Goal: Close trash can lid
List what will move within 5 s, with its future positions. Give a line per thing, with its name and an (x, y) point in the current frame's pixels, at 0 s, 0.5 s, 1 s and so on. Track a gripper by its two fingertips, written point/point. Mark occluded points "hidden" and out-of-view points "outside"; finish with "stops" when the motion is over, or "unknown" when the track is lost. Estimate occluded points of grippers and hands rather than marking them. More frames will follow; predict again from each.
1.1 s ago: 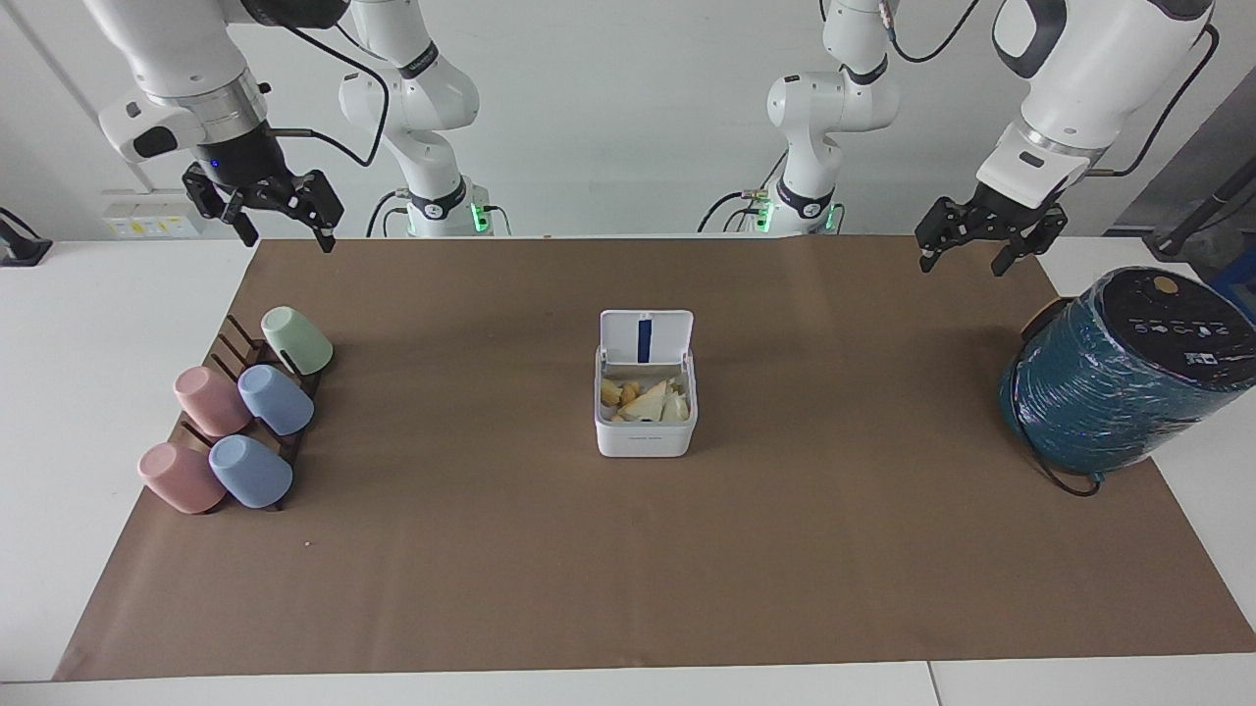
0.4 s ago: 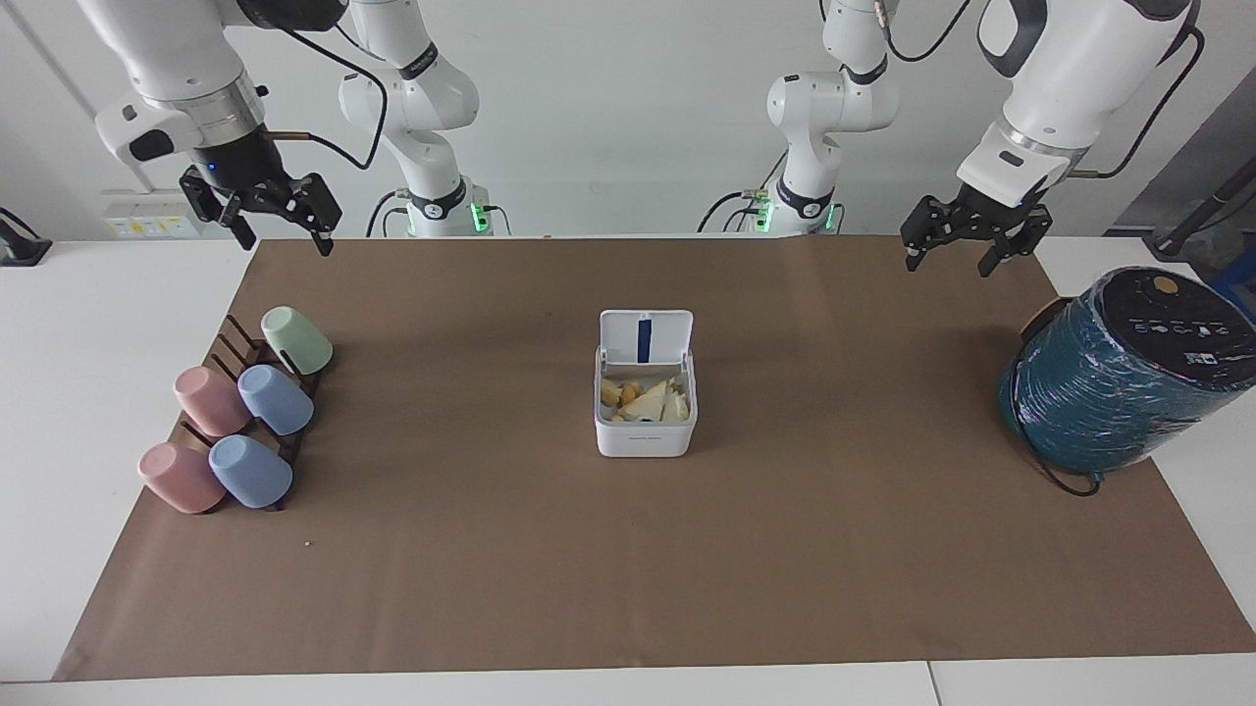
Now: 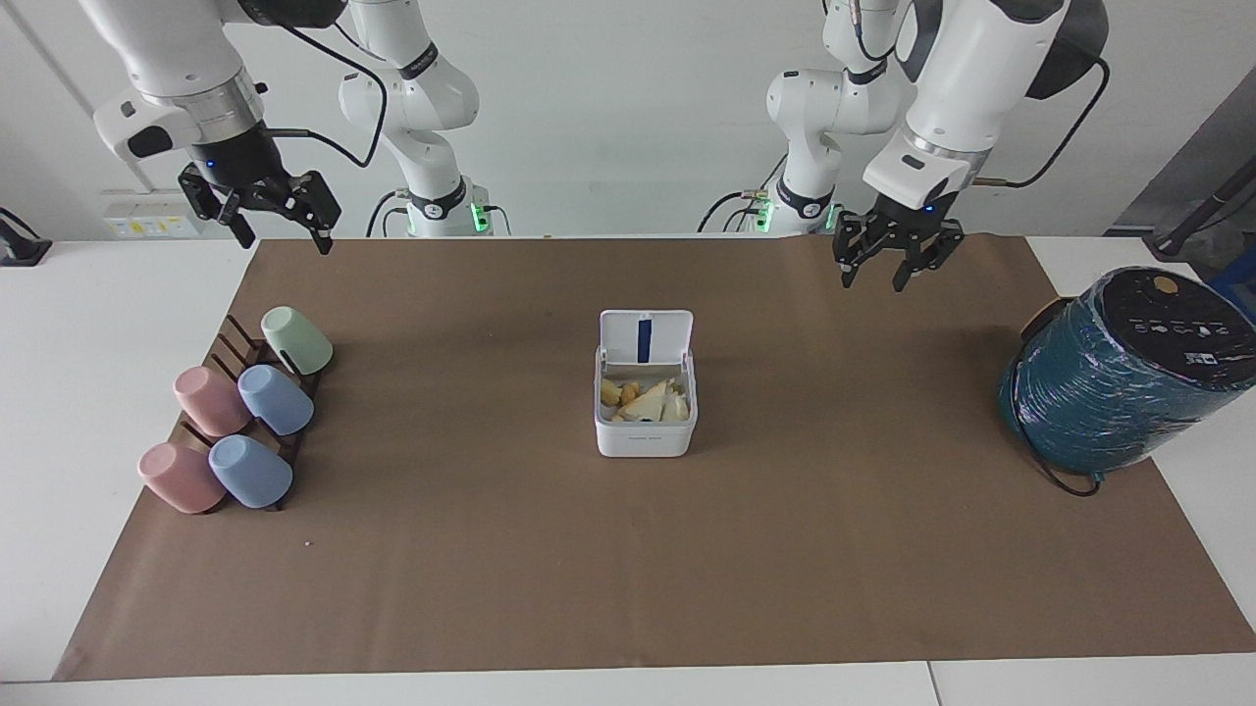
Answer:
white trash can lid: (646, 337) (646, 337) (646, 337) (646, 341) (644, 349) (644, 356) (644, 382) stops
robot's left gripper: (846, 283)/(898, 286) (780, 285)/(781, 285) (690, 286)/(691, 286) (653, 317)/(653, 317) (645, 347)/(646, 347) (645, 384)/(645, 385) (636, 414)/(636, 414) (643, 419)/(643, 419) (699, 377)/(706, 378) (790, 344)/(832, 349) (873, 311)/(939, 317)

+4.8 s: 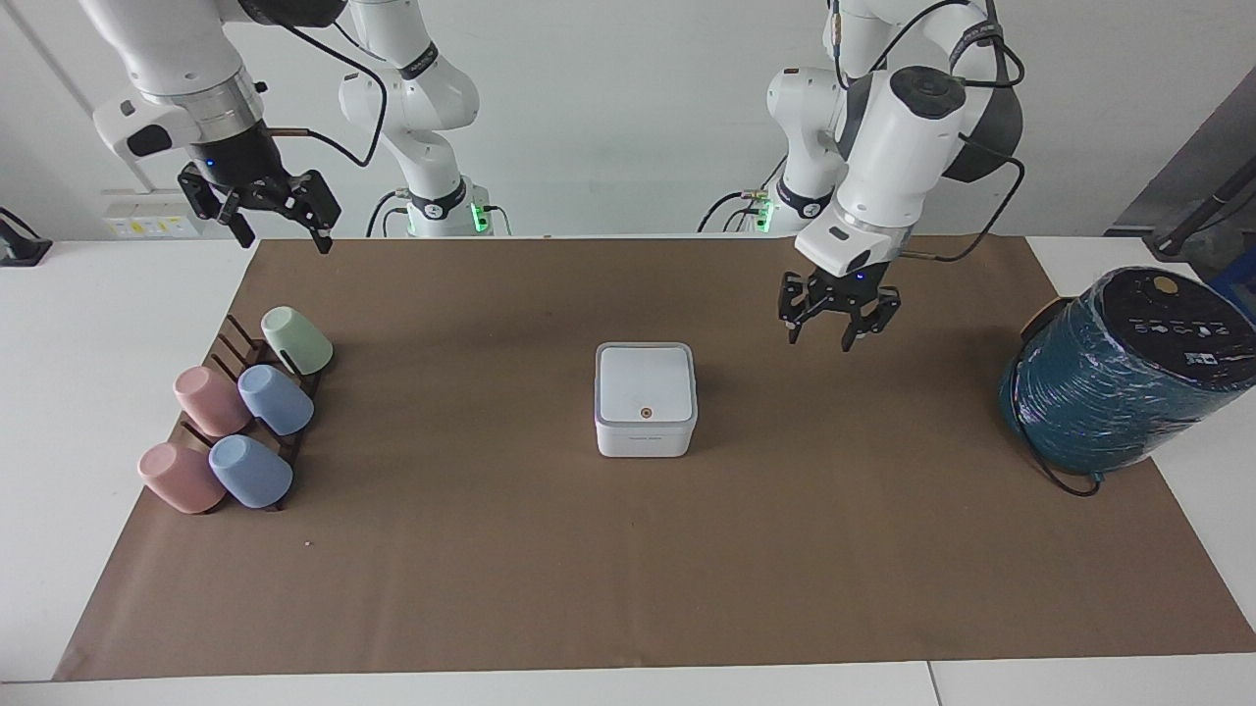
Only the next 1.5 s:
robot's left gripper: (840, 323)/(906, 331) (923, 273)/(992, 277) (966, 256)/(1037, 260) (961, 258)/(1030, 260)

